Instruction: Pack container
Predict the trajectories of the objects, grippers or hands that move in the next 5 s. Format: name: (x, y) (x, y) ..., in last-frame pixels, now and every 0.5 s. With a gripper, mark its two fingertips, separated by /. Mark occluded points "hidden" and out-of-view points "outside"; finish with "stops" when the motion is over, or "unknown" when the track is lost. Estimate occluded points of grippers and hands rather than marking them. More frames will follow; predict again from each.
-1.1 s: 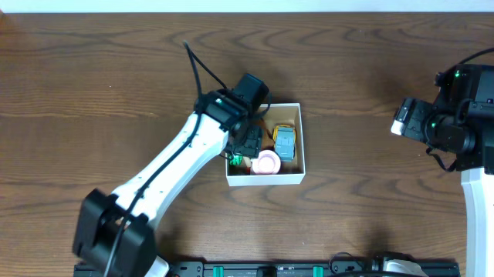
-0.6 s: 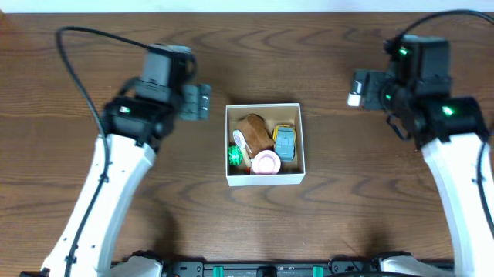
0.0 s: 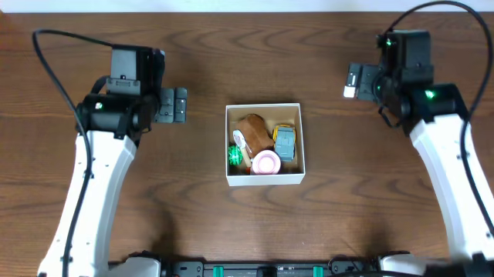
robot's left gripper: (139, 91)/(182, 97) (133, 131)/(179, 135) (130, 155)/(175, 158) (130, 155)/(176, 158) (131, 155)/(176, 158) (131, 155)/(176, 158) (131, 155)/(176, 158) (131, 155)/(176, 158) (124, 177)/(168, 176) (129, 154)/(171, 154) (130, 153)/(172, 154)
robot's right gripper: (352, 75)/(395, 79) (371, 132)/(416, 140) (374, 159)/(418, 167) (371, 181)/(414, 189) (359, 167)/(401, 166) (361, 152)/(403, 152) (356, 155)/(397, 153) stops

